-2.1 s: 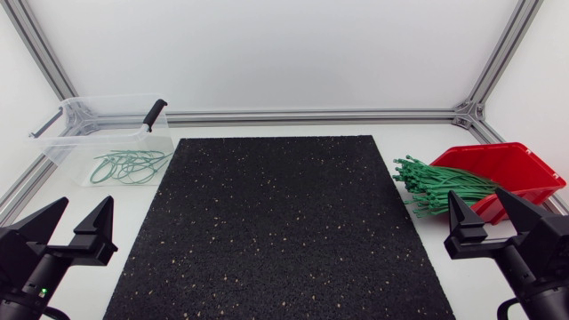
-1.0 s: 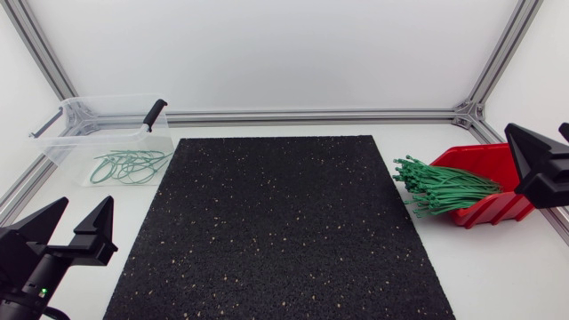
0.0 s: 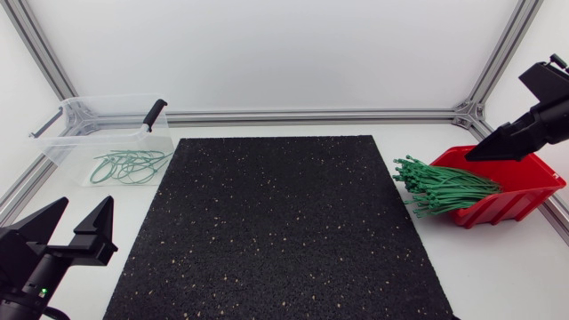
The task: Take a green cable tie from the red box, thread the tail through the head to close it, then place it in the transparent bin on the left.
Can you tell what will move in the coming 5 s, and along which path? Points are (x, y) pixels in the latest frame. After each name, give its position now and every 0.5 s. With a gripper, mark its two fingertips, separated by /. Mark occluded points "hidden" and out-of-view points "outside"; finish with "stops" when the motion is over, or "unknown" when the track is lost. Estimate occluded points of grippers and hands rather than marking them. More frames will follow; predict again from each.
robot's right gripper: (461, 159)/(484, 148) (473, 204)/(477, 171) (483, 223)/(468, 179) (465, 223)/(453, 186) (447, 219)/(440, 195) (443, 218)/(438, 201) (440, 216)/(437, 204) (439, 215)/(437, 207) (440, 212)/(440, 211) (448, 203)/(448, 203) (454, 210)/(452, 199)

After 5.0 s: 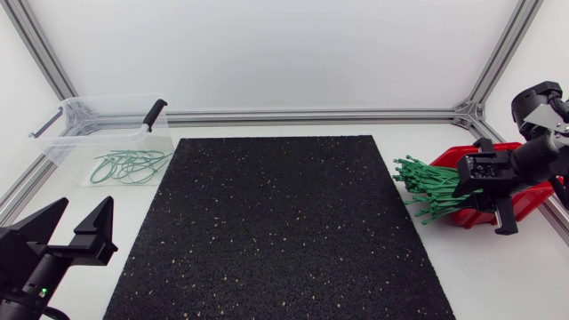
green cable tie: (461, 197) (461, 197) (461, 199) (466, 201) (472, 196) (470, 191) (469, 178) (476, 151) (484, 123) (452, 120) (404, 138)
robot's right gripper: (454, 210)/(452, 199) (450, 213)/(447, 197) (439, 217)/(436, 204) (446, 220)/(445, 214) (455, 205)/(454, 201) (446, 192)/(446, 188) (434, 184)/(434, 180) (441, 183)/(441, 183) (463, 97)/(463, 97) (482, 12)/(482, 12) (385, 71)/(385, 71)

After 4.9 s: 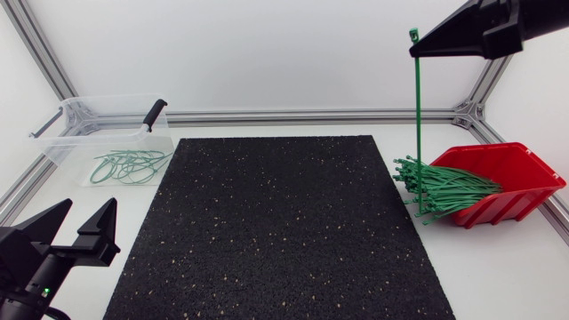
green cable tie: (418, 123) (349, 198) (313, 216) (322, 191) (326, 195) (320, 186) (310, 178) (309, 180) (307, 182) (300, 183) (301, 185)
robot's left gripper: (73, 201)/(121, 200) (78, 201)/(124, 201) (78, 201)/(125, 201) (81, 201)/(127, 202) (81, 200)/(128, 202) (104, 186)/(145, 190) (171, 173)/(212, 180) (235, 162)/(280, 175) (275, 160)/(323, 175) (282, 165)/(329, 181) (282, 154)/(314, 162)
robot's right gripper: (407, 54)/(407, 54) (331, 116)/(331, 116) (294, 129)/(294, 129) (297, 132)/(297, 132) (301, 144)/(301, 144) (301, 131)/(301, 131) (312, 109)/(312, 109) (311, 113)/(311, 113) (315, 115)/(315, 115) (310, 117)/(310, 117) (309, 120)/(309, 120)

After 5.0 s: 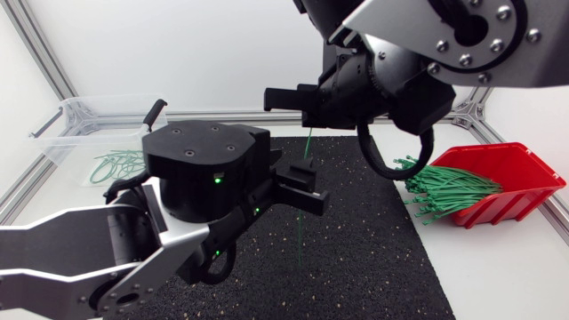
green cable tie: (301, 185) (299, 182) (299, 183) (301, 187) (302, 190) (303, 194) (303, 199) (300, 205) (304, 202) stops
robot's left gripper: (282, 154)/(314, 162) (293, 154)/(302, 156) (292, 156)/(293, 156) (285, 175)/(285, 175) (280, 177)/(295, 182) (272, 176)/(313, 191) (286, 192)/(327, 212) (289, 185)/(331, 204) (292, 179)/(321, 189) (307, 183)/(312, 185) (310, 184)/(311, 184)
robot's right gripper: (309, 120)/(309, 120) (308, 117)/(308, 117) (307, 120)/(307, 120) (310, 120)/(310, 120) (316, 116)/(316, 116) (312, 116)/(312, 116) (313, 126)/(313, 126) (313, 140)/(313, 140) (319, 137)/(319, 137) stops

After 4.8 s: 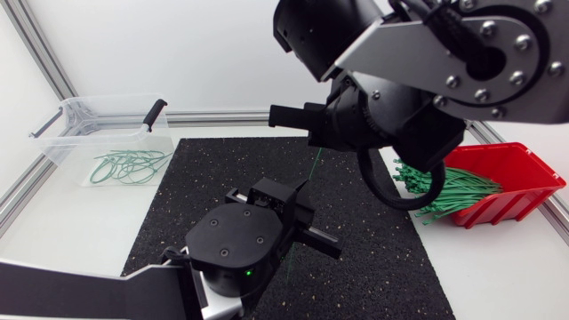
green cable tie: (305, 200) (298, 199) (286, 193) (272, 185) (271, 185) (284, 184) (294, 188) (298, 189) (300, 188) (297, 214) (295, 235)
robot's left gripper: (309, 183)/(311, 184) (312, 186)/(312, 186) (294, 175)/(294, 175) (280, 157)/(280, 157) (281, 158)/(281, 158) (293, 147)/(293, 147) (304, 159)/(304, 159) (308, 164)/(308, 164) (293, 160)/(301, 163) (272, 170)/(281, 179) (284, 163)/(294, 175)
robot's right gripper: (321, 137)/(321, 137) (309, 129)/(321, 131) (326, 122)/(344, 125) (330, 126)/(347, 128) (321, 142)/(333, 140) (300, 181)/(307, 169) (292, 192)/(295, 181) (292, 189)/(293, 186) (293, 197)/(293, 196) (291, 230)/(291, 230) (290, 239)/(290, 239)

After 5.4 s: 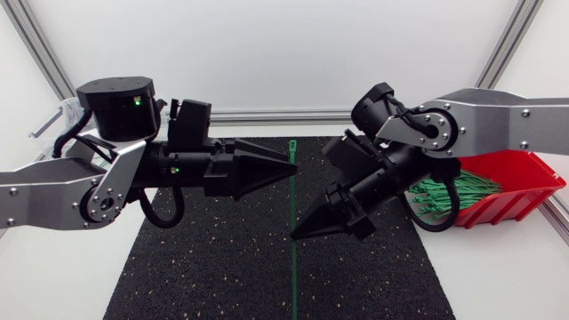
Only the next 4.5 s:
green cable tie: (293, 236) (293, 235) (293, 235) (293, 235) (294, 235) (294, 236) (295, 236) (295, 237) (275, 214) (266, 216)
robot's left gripper: (290, 162)/(299, 173) (293, 160)/(297, 165) (293, 161)/(296, 164) (293, 159)/(296, 163) (293, 159)/(296, 162) (297, 161)/(299, 163) (297, 162)/(299, 163) (298, 162)/(298, 162) (278, 125)/(279, 125) (270, 135)/(270, 135)
robot's right gripper: (289, 239)/(289, 239) (288, 239)/(288, 239) (288, 239)/(288, 239) (288, 239)/(288, 239) (289, 240)/(289, 240) (289, 241)/(289, 241) (289, 241)/(289, 241) (289, 242)/(289, 242) (303, 236)/(309, 213) (309, 213)/(322, 183)

